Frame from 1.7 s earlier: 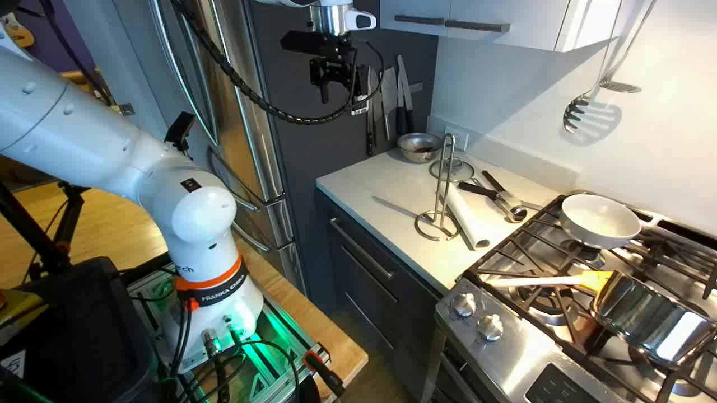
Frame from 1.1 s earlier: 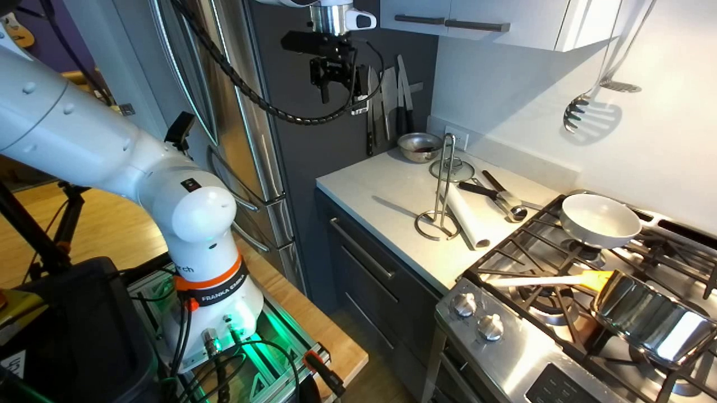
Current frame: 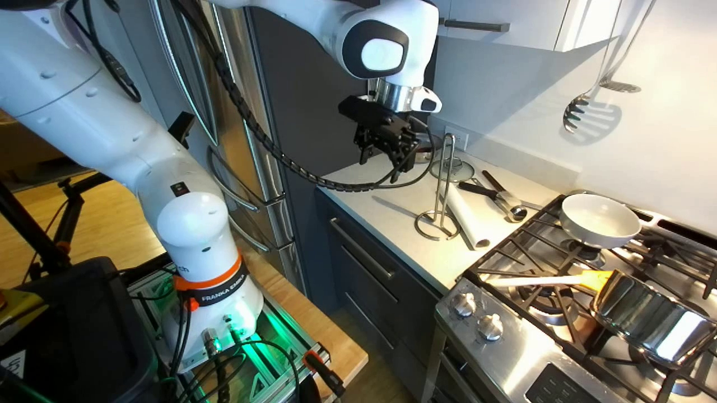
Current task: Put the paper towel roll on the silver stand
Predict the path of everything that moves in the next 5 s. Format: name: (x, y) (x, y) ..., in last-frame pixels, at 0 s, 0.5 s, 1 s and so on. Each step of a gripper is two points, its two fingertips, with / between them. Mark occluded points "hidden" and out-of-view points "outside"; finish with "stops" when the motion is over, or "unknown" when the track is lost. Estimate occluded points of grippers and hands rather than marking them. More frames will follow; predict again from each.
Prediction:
gripper: (393, 182)/(365, 166) (394, 191)/(365, 173) (420, 219)/(388, 199) (445, 245)/(411, 224) (449, 244)/(418, 220) (466, 250)/(444, 219) (474, 249)/(458, 217) (478, 245)/(463, 215) stops

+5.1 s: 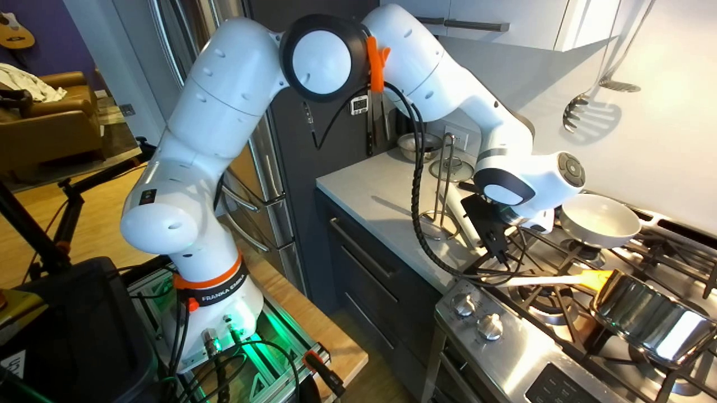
gripper: (482, 247)/(466, 220) (481, 246)/(466, 219) (477, 244)/(466, 222) (483, 233)/(479, 226) (490, 224)/(489, 223) (491, 237)/(481, 219) (487, 243)/(474, 216) (482, 239)/(471, 211) (480, 236)/(471, 208) (475, 231)/(471, 215) (478, 219)/(478, 217)

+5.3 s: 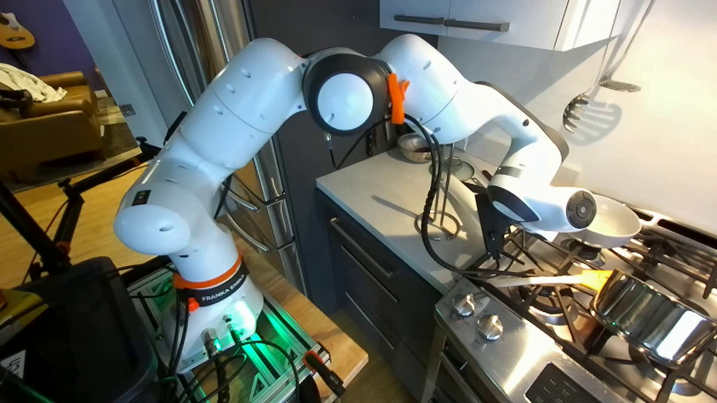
white paper towel roll: (468, 205) (488, 196) (496, 187) (499, 177) (506, 161) (517, 140) (516, 116) (504, 86) (491, 69) (479, 69) (473, 68)
gripper: (484, 215)/(484, 212) (501, 198)/(501, 196) (513, 178)/(511, 176) (517, 155)/(515, 153) (519, 153)/(517, 151) (540, 119)/(536, 118) (525, 76)/(522, 77) (512, 41)/(508, 42) (497, 21)/(493, 22) (479, 25)/(476, 26) (477, 22)/(474, 23)

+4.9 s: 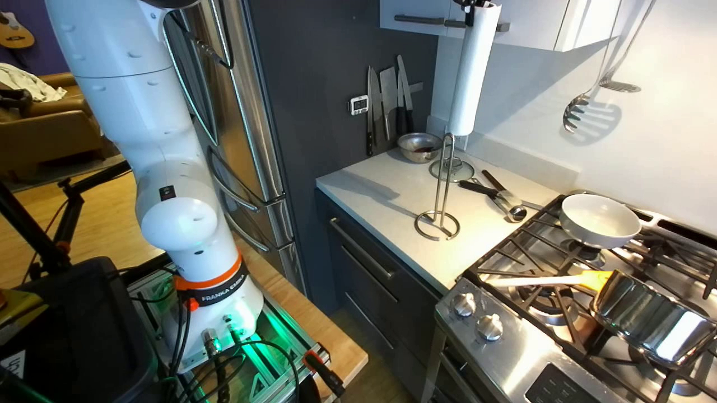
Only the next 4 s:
white paper towel roll: (474, 69) (472, 64) (468, 70) (467, 78) (452, 148) (444, 182) stops
gripper: (476, 24)/(473, 25) (477, 15)/(474, 16) (472, 24)/(469, 24) (473, 32)/(469, 32) (480, 31)/(459, 36) (492, 14)/(451, 24) (496, 7)/(450, 15) (487, 31)/(443, 32) (474, 70)/(436, 68)

